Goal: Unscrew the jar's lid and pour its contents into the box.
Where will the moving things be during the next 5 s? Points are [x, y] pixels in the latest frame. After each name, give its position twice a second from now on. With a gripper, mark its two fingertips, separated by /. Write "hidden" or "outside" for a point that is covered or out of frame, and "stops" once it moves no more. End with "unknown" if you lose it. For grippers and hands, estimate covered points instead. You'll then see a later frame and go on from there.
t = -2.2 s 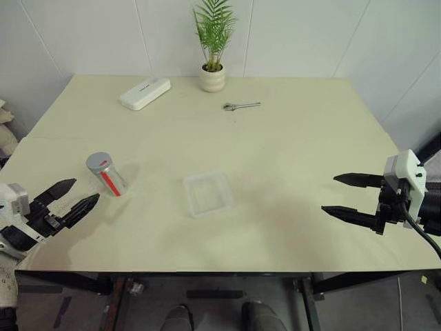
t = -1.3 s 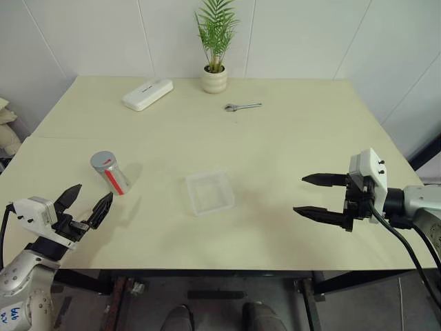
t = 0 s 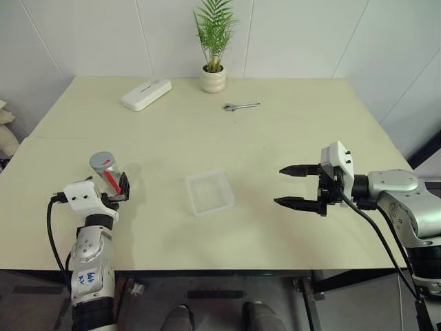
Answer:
silver jar with red stripe: [111, 176] [112, 175] [116, 174] [137, 162] [164, 157] [198, 161] [202, 164] [205, 165] [207, 164] [208, 165] [211, 171]
gray lid with red arrow: [101, 161] [102, 160] [107, 158] [130, 147] [160, 140] [197, 142] [201, 144] [204, 146] [206, 145] [207, 145] [210, 153]
left gripper: [92, 177]/[124, 172] [94, 171]/[123, 166] [101, 166]/[126, 164] [125, 152]/[147, 157] [157, 144]/[175, 155] [196, 146]/[207, 161] [199, 149]/[210, 164] [202, 151]/[213, 166] [204, 151]/[215, 167] [204, 151]/[215, 167] [209, 156]/[218, 176]
right gripper: [279, 171]/[274, 200] [279, 171]/[273, 200] [278, 169]/[270, 198] [270, 157]/[257, 185] [255, 138]/[236, 165] [223, 121]/[194, 147] [218, 124]/[190, 149] [215, 126]/[187, 151] [213, 127]/[185, 150] [209, 130]/[187, 148] [205, 138]/[190, 158]

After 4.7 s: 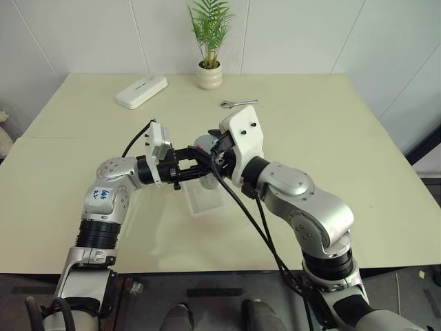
silver jar with red stripe: [208, 165] [213, 176] [212, 179] [206, 178] [202, 178] [204, 180] [204, 179] [203, 179] stops
gray lid with red arrow: [207, 146] [212, 158] [210, 161] [204, 160] [200, 160] [202, 162] [202, 162] [201, 161] [201, 160] stops
left gripper: [205, 151]/[216, 167] [212, 160]/[220, 181] [211, 163]/[218, 185] [205, 162]/[212, 184] [202, 163]/[208, 185] [204, 164]/[210, 186] [204, 163]/[210, 186] [203, 162]/[210, 185] stops
right gripper: [207, 131]/[188, 147] [204, 142]/[192, 165] [200, 146]/[192, 172] [192, 144]/[185, 182] [185, 140]/[177, 182] [180, 137]/[171, 177] [182, 134]/[171, 173] [185, 131]/[172, 168] [188, 129]/[172, 163] [185, 133]/[170, 168] [196, 136]/[182, 171]

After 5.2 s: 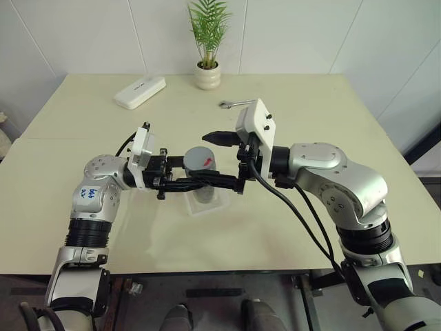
right gripper: [202, 138]/[189, 173] [233, 133]/[216, 163] [218, 124]/[201, 157] [190, 125]/[174, 159] [182, 131]/[168, 165] [191, 132]/[177, 167] [204, 137]/[190, 171] [218, 140]/[203, 174] [229, 141]/[213, 174] [221, 126]/[204, 162] [193, 128]/[176, 162]

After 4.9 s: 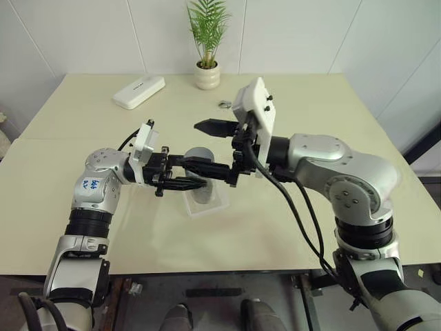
silver jar with red stripe: [201, 178] [201, 178] [201, 178] [201, 178] [201, 178] [201, 178] [201, 177] [201, 185] [186, 166] [172, 141] [174, 131]
gray lid with red arrow: [199, 159] [199, 159] [199, 159] [199, 159] [199, 159] [199, 159] [198, 158] [203, 128] [249, 144] [275, 188] [277, 194]
left gripper: [200, 161]/[207, 183] [201, 161]/[207, 183] [201, 161]/[208, 183] [201, 161]/[208, 183] [201, 161]/[208, 183] [201, 161]/[208, 183] [200, 161]/[207, 182] [202, 170]/[207, 191] [185, 152]/[193, 172] [167, 129]/[181, 145] [169, 119]/[183, 137]
right gripper: [194, 126]/[177, 161] [188, 136]/[173, 170] [200, 138]/[185, 172] [201, 139]/[187, 174] [199, 141]/[187, 173] [196, 145]/[186, 171] [195, 143]/[185, 170] [200, 112]/[189, 141] [249, 133]/[236, 152] [278, 180]/[263, 192] [285, 184]/[266, 203]

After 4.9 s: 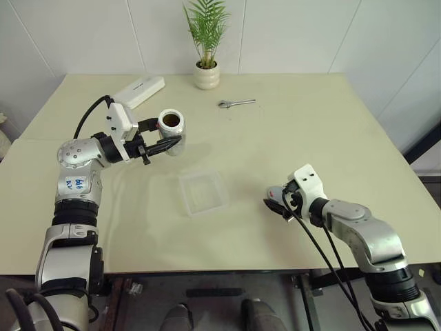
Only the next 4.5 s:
silver jar with red stripe: [172, 132] [181, 133] [198, 155] [207, 142] [205, 139] [182, 129] [174, 144] [166, 160] [177, 165] [183, 154]
left gripper: [167, 121]/[182, 137] [179, 124]/[191, 138] [201, 165]/[209, 152] [210, 150]/[216, 152] [209, 145]/[212, 146] [188, 133]/[186, 118] [175, 141]/[185, 140] [162, 148]/[183, 161] [150, 161]/[170, 177] [148, 161]/[166, 179]
right gripper: [284, 184]/[263, 200] [292, 183]/[278, 214] [306, 182]/[292, 215] [294, 178]/[281, 209] [287, 177]/[275, 208] [288, 172]/[278, 205] [288, 174]/[279, 208] [287, 177]/[280, 210] [290, 181]/[283, 214] [293, 182]/[286, 216]

